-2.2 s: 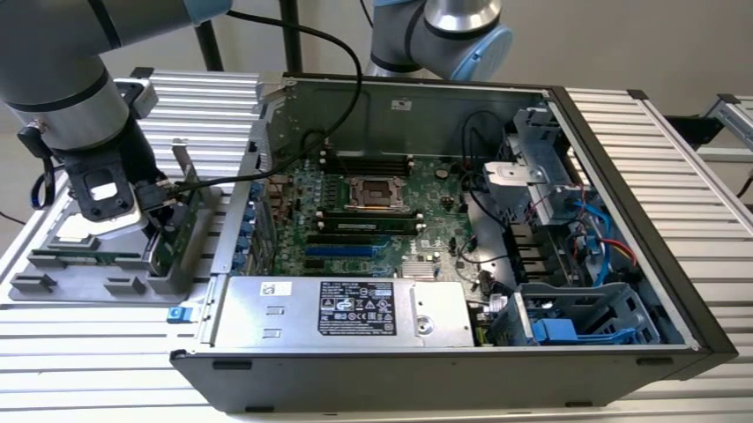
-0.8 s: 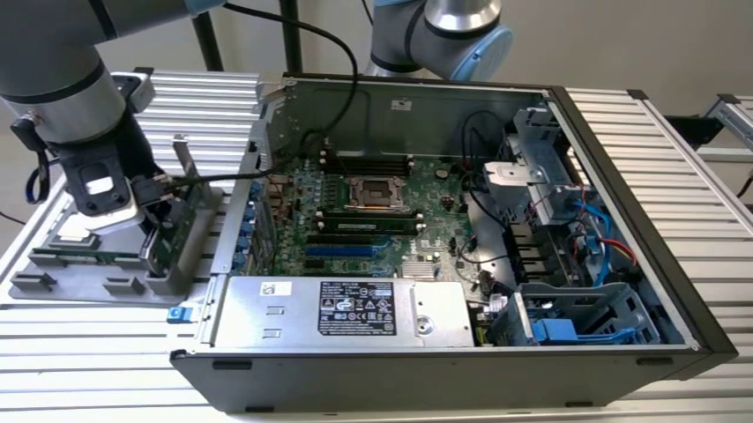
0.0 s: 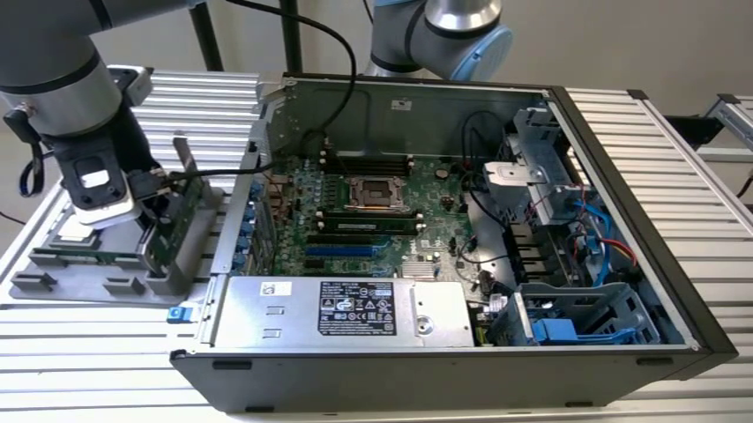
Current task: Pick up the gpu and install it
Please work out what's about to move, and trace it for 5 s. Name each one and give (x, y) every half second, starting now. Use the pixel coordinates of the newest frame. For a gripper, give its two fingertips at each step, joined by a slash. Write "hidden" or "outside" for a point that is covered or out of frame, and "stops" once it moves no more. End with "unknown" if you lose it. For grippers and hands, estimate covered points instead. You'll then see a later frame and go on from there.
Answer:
gripper: (159, 231)/(159, 231) (158, 228)/(158, 228) (157, 226)/(157, 226) (156, 224)/(156, 224) (155, 223)/(155, 223) (155, 222)/(155, 222) (154, 222)/(154, 222) stops

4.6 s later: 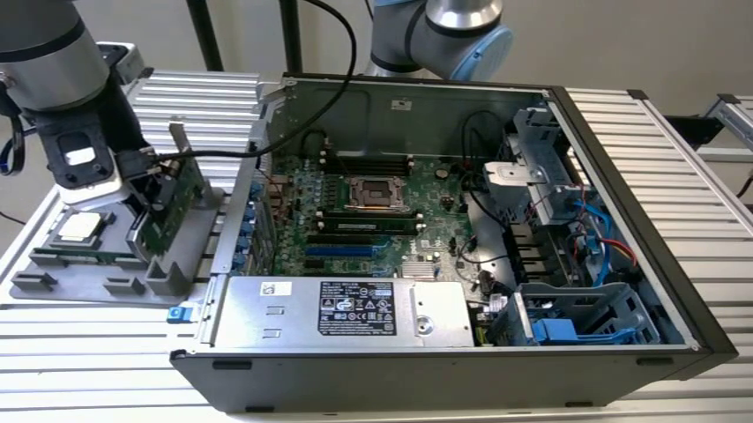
green graphics card: (164, 203) (163, 202) (162, 200) (161, 198) (161, 196) (159, 194) (159, 192) (158, 189) (156, 187) stops
gripper: (152, 218)/(152, 218) (151, 217)/(151, 217) (150, 215)/(150, 215) (149, 212)/(149, 212) (148, 210)/(148, 210) (147, 208)/(147, 208) (145, 205)/(145, 205) (144, 203)/(144, 203) (142, 201)/(142, 201) stops

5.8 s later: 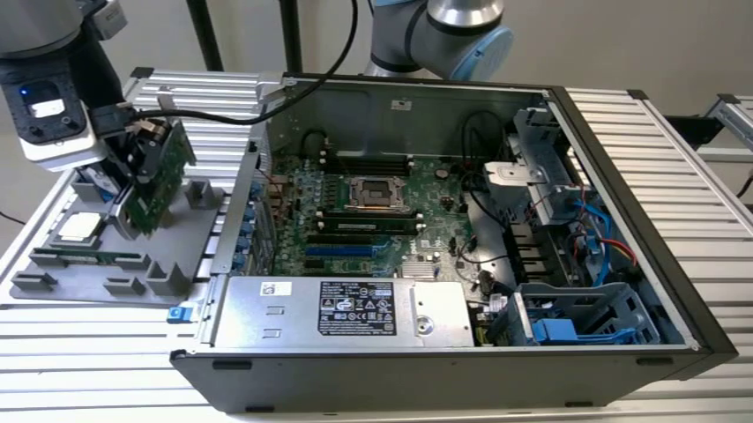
green graphics card: (152, 179) (151, 177) (150, 175) (148, 173) (147, 170) (145, 168) (144, 165) (143, 163) stops
gripper: (138, 193)/(138, 193) (137, 191)/(137, 191) (136, 189)/(136, 189) (135, 187)/(135, 187) (133, 185)/(133, 185) (132, 183)/(132, 183) (131, 180)/(131, 180) (129, 177)/(129, 177) stops

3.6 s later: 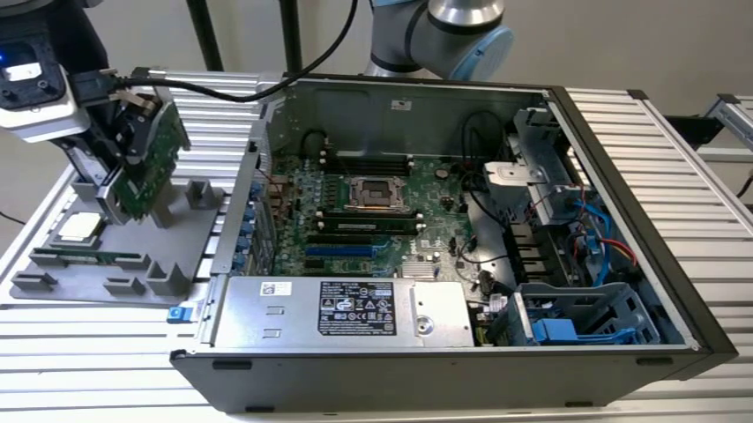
green graphics card: (142, 162) (142, 161) (141, 160) (140, 158) (139, 156) (137, 152) (135, 148) (133, 143) (131, 140) (129, 136) (127, 132)
gripper: (129, 176)/(129, 176) (128, 176)/(128, 176) (128, 175)/(128, 175) (127, 172)/(127, 172) (125, 168)/(125, 168) (122, 163)/(122, 163) (119, 158)/(119, 158) (117, 154)/(117, 154) (114, 149)/(114, 149) (112, 144)/(112, 144) (109, 140)/(109, 140)

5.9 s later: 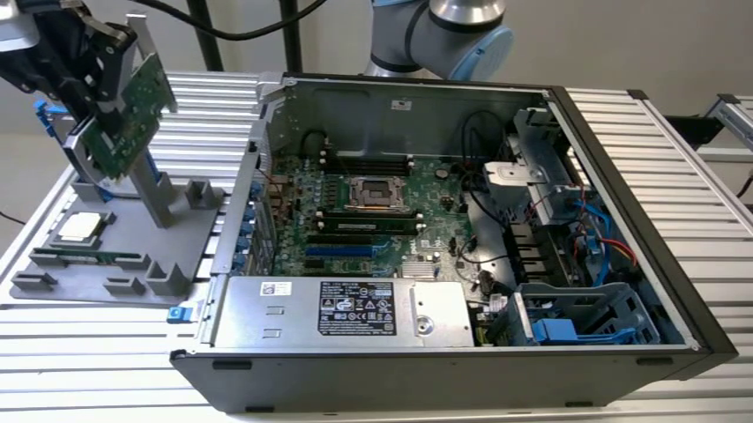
green graphics card: (121, 121) (117, 114) (114, 108) (111, 104) (109, 102) (109, 102) (114, 103) (121, 103) (127, 104) (133, 105) (142, 106)
gripper: (103, 128)/(103, 128) (98, 120)/(98, 120) (94, 112)/(94, 112) (91, 107)/(91, 107) (91, 107)/(91, 107) (91, 107)/(91, 107) (94, 107)/(94, 107) (101, 107)/(101, 107) (108, 108)/(108, 108) (116, 108)/(116, 108) (125, 108)/(125, 108)

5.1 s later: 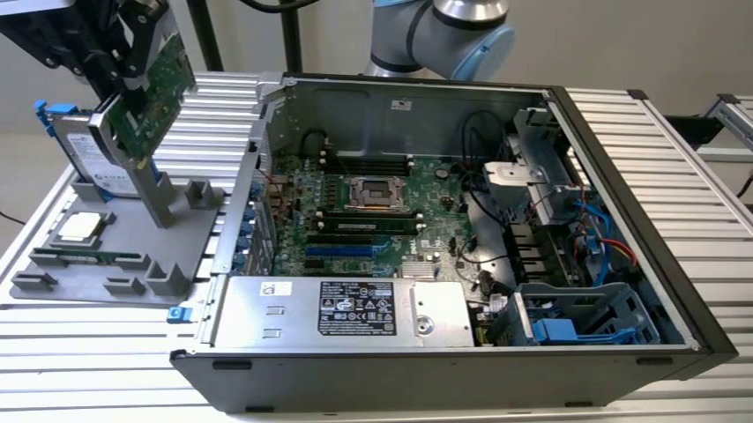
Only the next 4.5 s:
green graphics card: (144, 106) (150, 107) (157, 107) (165, 108) (173, 109) (182, 110) (190, 110) (200, 111) (210, 111) (219, 112)
gripper: (127, 108)/(127, 108) (135, 108)/(135, 108) (144, 109)/(144, 109) (152, 109)/(152, 109) (160, 109)/(160, 109) (169, 109)/(169, 109) (178, 110)/(178, 110) (189, 110)/(189, 110) (199, 110)/(199, 110) (209, 111)/(209, 111)

